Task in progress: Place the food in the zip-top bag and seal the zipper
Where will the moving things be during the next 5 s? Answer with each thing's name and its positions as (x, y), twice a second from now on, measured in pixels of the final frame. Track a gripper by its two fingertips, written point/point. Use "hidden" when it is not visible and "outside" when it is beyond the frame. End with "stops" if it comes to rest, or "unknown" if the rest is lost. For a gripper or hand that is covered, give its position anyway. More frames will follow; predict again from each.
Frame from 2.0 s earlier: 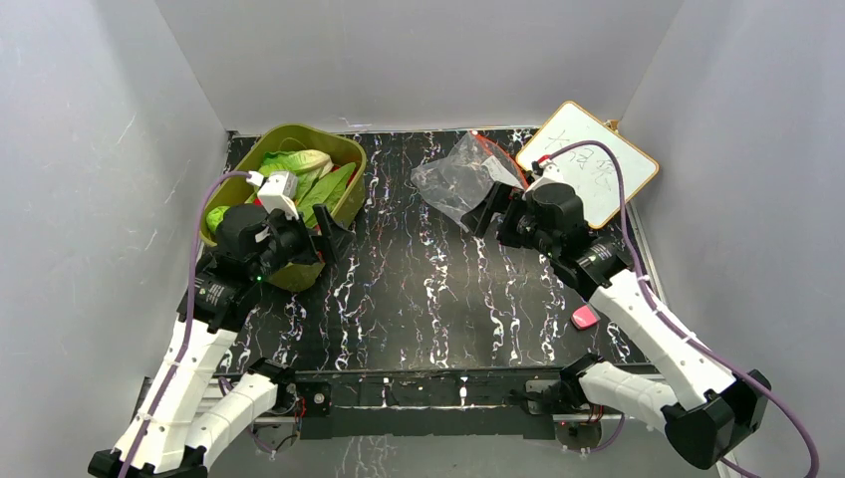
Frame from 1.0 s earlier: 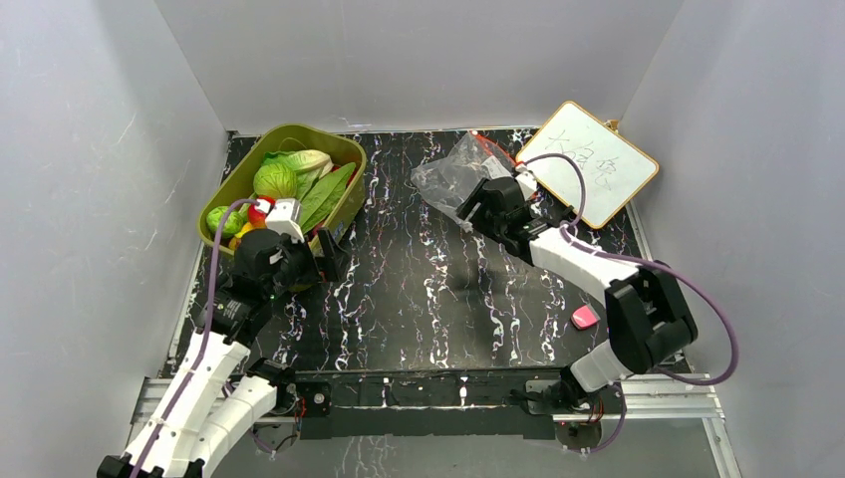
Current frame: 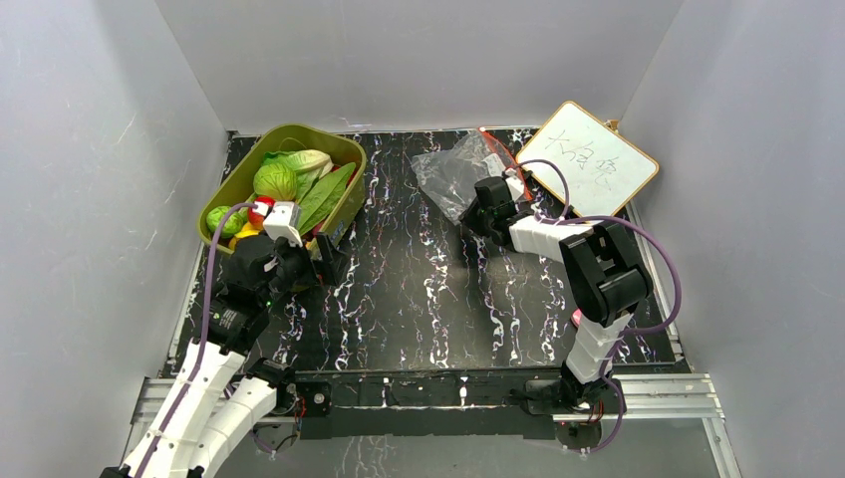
clear zip-top bag with red zipper: (469, 178) (469, 178) (468, 178) (460, 183) (457, 212) (456, 233) (460, 235) (462, 239) (446, 238) (421, 216) (411, 191)
robot's left gripper: (314, 252)/(349, 256) (317, 253)/(352, 258) (317, 253)/(351, 259) (312, 252)/(347, 261) (348, 235)/(372, 260) (374, 231)/(388, 268) (404, 223)/(410, 258) (416, 234)/(416, 235) (399, 231)/(399, 231) (368, 198)/(368, 198) (359, 195)/(359, 195)
robot's right gripper: (463, 216)/(465, 218) (456, 213)/(469, 225) (457, 211)/(460, 215) (462, 223)/(462, 223) (462, 226)/(462, 226) (462, 230)/(462, 230) (457, 220)/(457, 220) (451, 219)/(451, 219) (461, 206)/(477, 201) (479, 238)/(493, 232) (492, 225)/(498, 224)

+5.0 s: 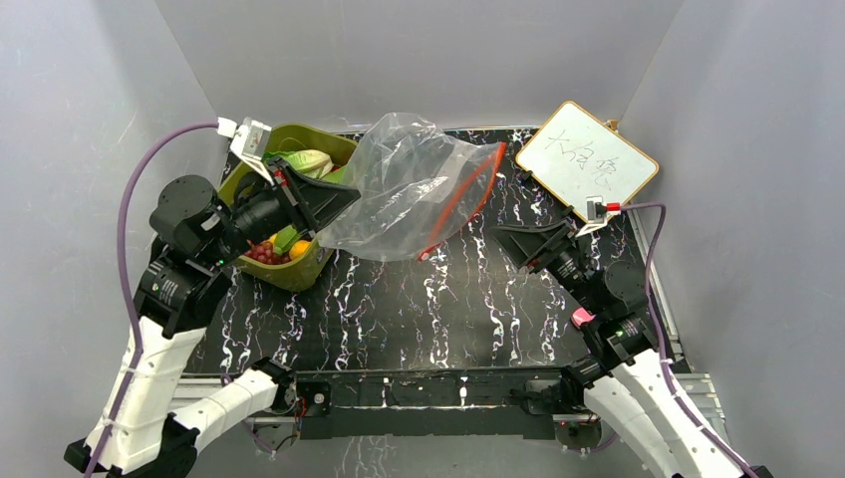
clear zip-top bag with red zipper: (411, 189) (421, 200) (435, 214) (451, 201) (486, 217) (460, 244) (428, 248) (413, 255) (428, 251) stops
robot's left gripper: (359, 192)/(359, 192) (358, 203)/(358, 203) (364, 209)/(367, 212) (338, 222)/(364, 228) (363, 234)/(388, 241) (391, 235)/(410, 236) (400, 223)/(416, 228) (399, 239)/(403, 240) (391, 238)/(391, 238) (399, 242)/(399, 242) (400, 243)/(400, 243)
robot's right gripper: (491, 227)/(497, 225) (477, 223)/(481, 219) (481, 229)/(481, 229) (499, 209)/(499, 209) (500, 212)/(500, 212) (460, 240)/(460, 240) (416, 245)/(416, 245) (420, 243)/(420, 243) (473, 227)/(473, 227) (463, 244)/(469, 245) (462, 244)/(462, 244)

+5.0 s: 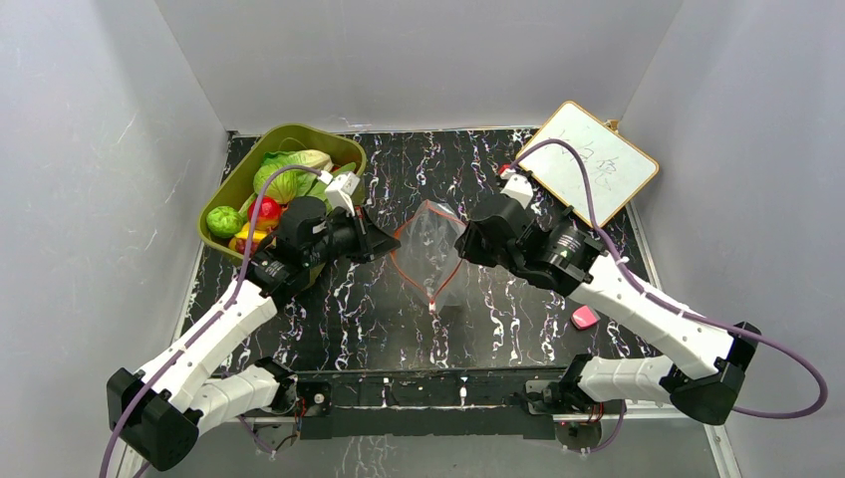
clear zip-top bag with red zipper: (430, 254) (443, 249) (452, 247) (454, 251) (456, 254) (457, 254) (455, 256) (437, 251) (405, 257) (372, 263) (353, 264)
long green leafy vegetable: (321, 198) (321, 198) (320, 200) (318, 202) (316, 205) (310, 211) (310, 203) (319, 183) (339, 170) (345, 154) (343, 156)
robot's left gripper: (400, 243)/(400, 243) (373, 235)/(401, 237) (322, 207)/(361, 209) (307, 201)/(342, 209) (295, 178)/(325, 187) (312, 192)/(338, 199) (324, 195)/(327, 196) (322, 173)/(326, 173) (338, 166)/(341, 166) (341, 153)/(341, 153) (334, 154)/(334, 155)
robot's right gripper: (459, 244)/(463, 245) (465, 242)/(465, 242) (468, 241)/(468, 241) (469, 247)/(469, 247) (469, 249)/(469, 249) (469, 249)/(469, 249) (469, 250)/(469, 250) (456, 247)/(456, 247) (430, 247)/(430, 247) (393, 247)/(393, 247) (368, 244)/(368, 244)

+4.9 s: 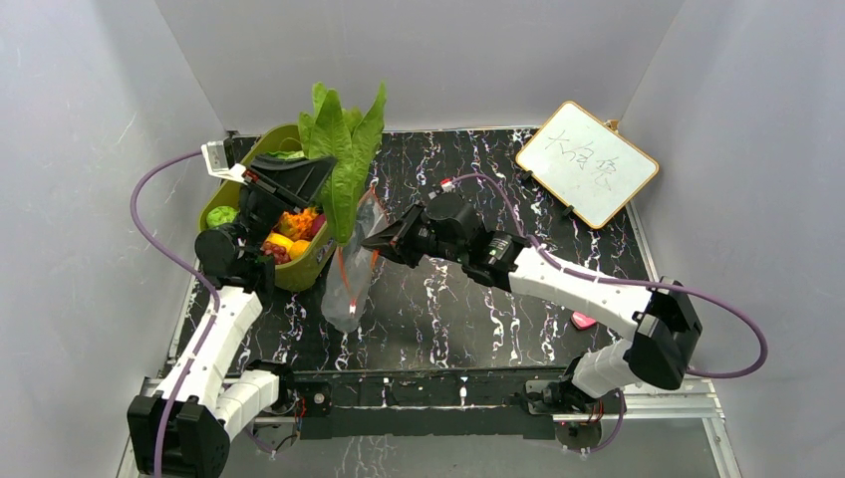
clear zip-top bag with red zipper: (354, 264) (345, 267) (360, 247) (368, 236) (364, 226) (365, 233) (393, 217) (418, 237) (422, 240) (406, 249) (400, 259)
long green leafy vegetable: (342, 154) (348, 167) (349, 184) (346, 197) (349, 206) (347, 216) (352, 247) (370, 260) (373, 262) (355, 246) (351, 247)
robot's left gripper: (333, 156)/(333, 157) (341, 171)/(341, 172) (342, 188)/(343, 190) (342, 197)/(342, 200) (345, 201)/(345, 201) (351, 216)/(352, 217) (329, 219)/(347, 222) (311, 259)/(338, 255) (332, 277)/(348, 263) (351, 238)/(351, 238) (360, 246)/(360, 246)
robot's right gripper: (364, 244)/(364, 244) (356, 242)/(356, 242) (360, 220)/(360, 220) (361, 213)/(361, 213) (365, 214)/(365, 214) (365, 215)/(365, 215) (375, 229)/(375, 229) (389, 228)/(389, 228) (390, 226)/(390, 226) (385, 238)/(385, 238) (367, 243)/(367, 243)

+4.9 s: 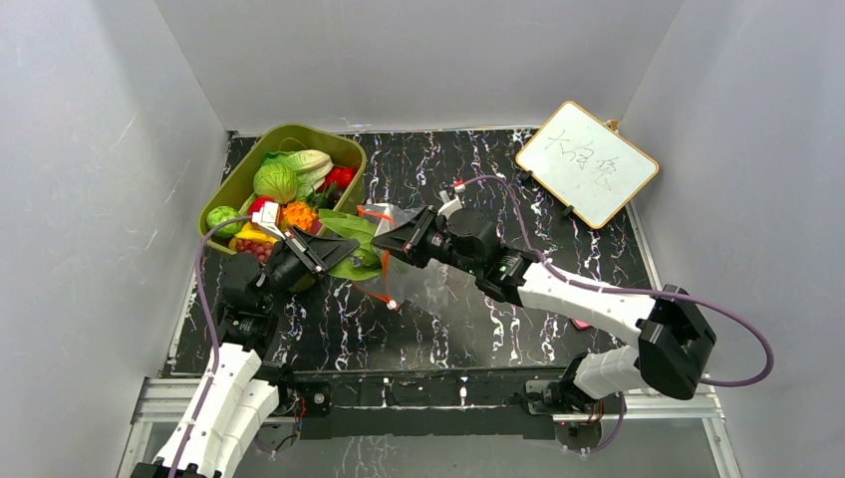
clear zip-top bag with red zipper: (403, 259) (383, 261) (370, 267) (366, 269) (369, 270) (361, 268) (366, 268) (374, 271) stops
long green leafy vegetable: (351, 246) (351, 254) (357, 266) (361, 267) (362, 268) (356, 265) (369, 262) (375, 265) stops
robot's left gripper: (358, 243)/(358, 243) (361, 248)/(361, 248) (347, 248)/(363, 240) (313, 245)/(336, 242) (309, 268)/(326, 265) (340, 255)/(340, 255) (353, 247)/(353, 247) (360, 249)/(360, 249) stops
robot's right gripper: (373, 241)/(373, 241) (361, 242)/(361, 242) (350, 239)/(350, 239) (360, 240)/(360, 240) (363, 240)/(363, 240) (374, 244)/(374, 244) (397, 235)/(397, 235) (414, 244)/(414, 244) (409, 254)/(417, 257) (402, 240)/(414, 248) (398, 247)/(399, 248)

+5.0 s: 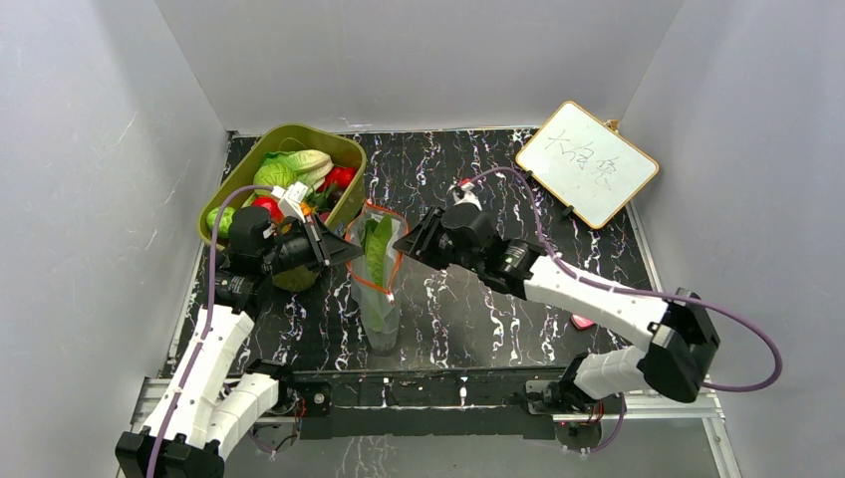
clear zip-top bag with red zipper: (378, 273) (384, 273) (402, 268) (408, 268) (412, 269) (411, 269) (408, 268) (402, 267) (395, 266) stops
long green leafy vegetable: (379, 269) (387, 268) (408, 271) (412, 269) (416, 273) (415, 272) (412, 269) (407, 267) (399, 267) (393, 268) (394, 273)
round red tomato: (265, 211) (265, 211) hidden hidden (265, 211) (265, 211) (273, 209) (303, 200) (336, 202) (366, 224) (383, 260)
robot's left gripper: (363, 251)/(363, 251) (362, 248)/(362, 248) (342, 228)/(362, 224) (293, 212)/(331, 206) (245, 210)/(284, 202) (247, 212)/(284, 202) (254, 221)/(281, 211) (263, 213)/(290, 203) (311, 202)/(330, 198) (355, 212)/(365, 214) (368, 224)/(381, 220)
robot's right gripper: (397, 245)/(404, 249) (410, 246)/(410, 246) (414, 243)/(414, 243) (416, 243)/(416, 243) (415, 244)/(415, 244) (414, 245)/(414, 245) (413, 242)/(413, 242) (411, 242)/(411, 242) (401, 242)/(401, 242) (389, 238)/(389, 238) (387, 235)/(387, 235)

